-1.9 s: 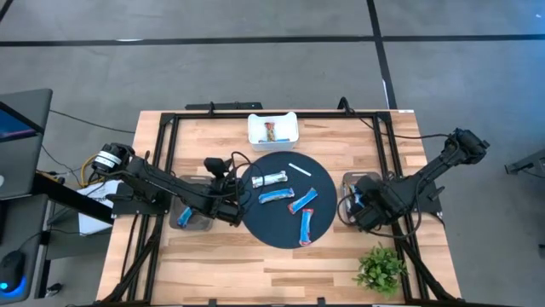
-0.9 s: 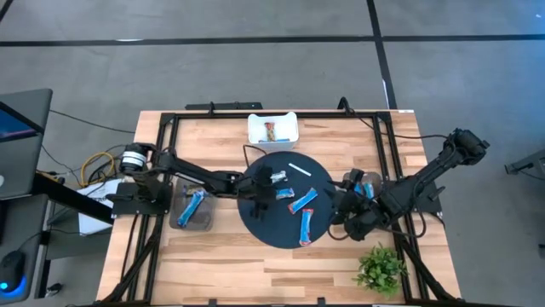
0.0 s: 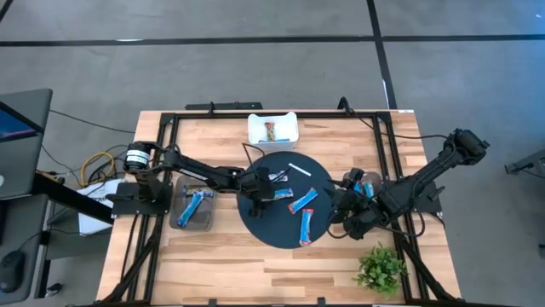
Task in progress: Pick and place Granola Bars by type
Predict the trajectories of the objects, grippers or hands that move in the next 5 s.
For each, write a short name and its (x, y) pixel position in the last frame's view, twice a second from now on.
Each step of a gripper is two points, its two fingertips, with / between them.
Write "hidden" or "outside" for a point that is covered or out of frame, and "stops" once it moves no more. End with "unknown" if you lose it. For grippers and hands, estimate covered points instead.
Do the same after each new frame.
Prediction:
blue and silver granola bar: (276, 195) (275, 197) (278, 191) (256, 176) hidden hidden hidden hidden hidden (196, 200) (196, 200)
robot's left gripper: (273, 194)/(272, 203) (272, 194)/(271, 201) (274, 192)/(274, 192) (262, 174)/(262, 174) (209, 180)/(209, 180) (193, 198)/(193, 199) (189, 193)/(192, 198) (190, 193)/(193, 199) (219, 182)/(221, 189) (241, 168)/(243, 174) (229, 156)/(232, 161)
robot's right gripper: (324, 187)/(327, 180) (324, 187)/(327, 180) (324, 187)/(327, 180) (324, 185)/(327, 178) (323, 173)/(326, 166) (321, 175)/(324, 168) (320, 175)/(324, 168) (320, 175)/(324, 168) (320, 174)/(323, 168) (317, 171)/(321, 164) (293, 185)/(293, 177)

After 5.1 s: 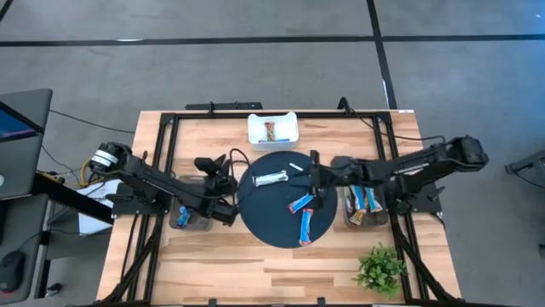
silver-white granola bar: (270, 179) (270, 179) (270, 179) (270, 179) (270, 177) (271, 176) (280, 174) (289, 172) (321, 184) (350, 193) (357, 196)
robot's right gripper: (290, 185)/(290, 177) (269, 180)/(268, 173) (271, 180)/(270, 172) (275, 186)/(274, 174) (277, 184)/(277, 176) (277, 180)/(277, 176) (275, 177)/(275, 173) (298, 177)/(298, 173) (329, 191)/(329, 187) (360, 201)/(363, 197) (368, 203)/(371, 200)

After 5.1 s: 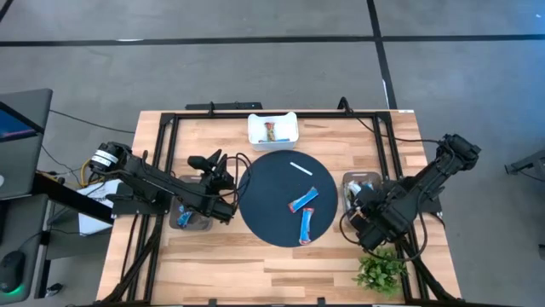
blue and red granola bar: (302, 200) (302, 200) (302, 200) (302, 201) (303, 201) (303, 202) (304, 203) (307, 203) (305, 177) (281, 146) (266, 125)
robot's left gripper: (221, 150)/(225, 154) (224, 151)/(228, 156) (268, 184)/(268, 191) (298, 203)/(296, 210) (304, 198)/(302, 208) (299, 194)/(297, 208) (296, 200)/(295, 208) (298, 202)/(298, 203) (297, 181)/(297, 181) (277, 136)/(277, 136) (263, 123)/(263, 123)
robot's right gripper: (368, 204)/(372, 199) (355, 199)/(362, 189) (331, 183)/(338, 174) (338, 175)/(345, 167) stops

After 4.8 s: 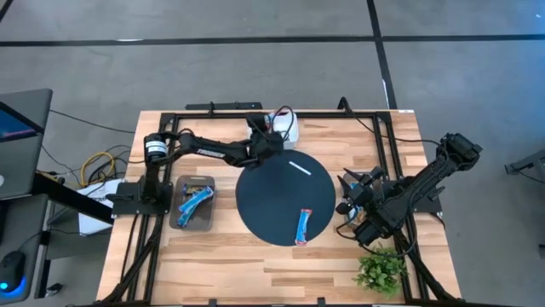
blue and red granola bar: (303, 227) (303, 227) (303, 227) (303, 227) (303, 227) (303, 227) (303, 227) (302, 225) (302, 221) (301, 219) (299, 215)
robot's left gripper: (264, 121)/(264, 121) (264, 125)/(264, 126) (260, 121)/(262, 127) (266, 132)/(267, 138) (233, 152)/(237, 159) (218, 165)/(224, 171) (218, 172)/(224, 179) stops
robot's right gripper: (338, 175)/(344, 169) (338, 176)/(343, 169) (338, 176)/(343, 169) (331, 187)/(335, 181) (313, 227)/(312, 219) (306, 231)/(303, 224) (306, 226)/(302, 220) (304, 224)/(302, 220) (305, 219)/(304, 217) stops

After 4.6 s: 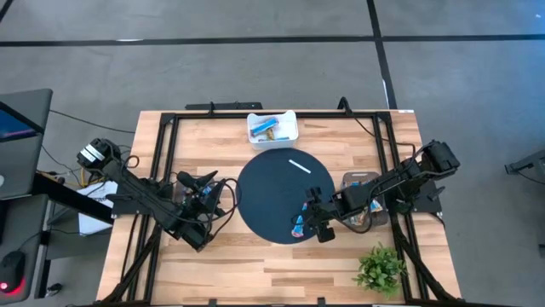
blue and red granola bar: (301, 219) (299, 214) (296, 209) (294, 203) (294, 194) (294, 185) (286, 149) (283, 126) stops
robot's right gripper: (306, 220)/(304, 214) (306, 217)/(306, 216) (302, 212)/(302, 212) (295, 206)/(295, 205) (297, 200)/(297, 200) (295, 188)/(295, 188) (285, 152)/(285, 152) (284, 121)/(284, 121) (284, 118)/(284, 118) (275, 144)/(275, 144) (321, 161)/(321, 161)

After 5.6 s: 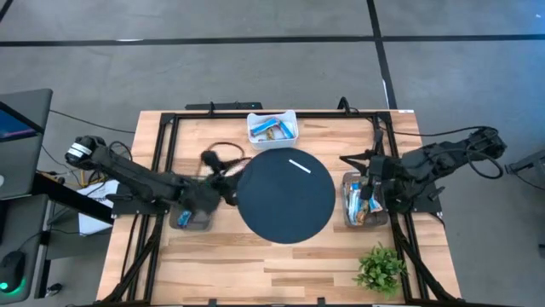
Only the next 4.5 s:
robot's left gripper: (236, 159)/(241, 167) (259, 145)/(262, 157) (239, 134)/(242, 146) (226, 158)/(226, 170) (214, 164)/(214, 174) (210, 168)/(210, 178) (207, 162)/(209, 172) (208, 163)/(210, 173) (209, 160)/(212, 169) (213, 172)/(214, 182)
robot's right gripper: (340, 158)/(340, 158) (336, 157)/(336, 157) (338, 148)/(338, 148) (343, 156)/(343, 156) (341, 172)/(341, 172) (341, 171)/(341, 171) (345, 163)/(345, 163) (343, 164)/(343, 164) (341, 163)/(341, 163) (340, 168)/(340, 168)

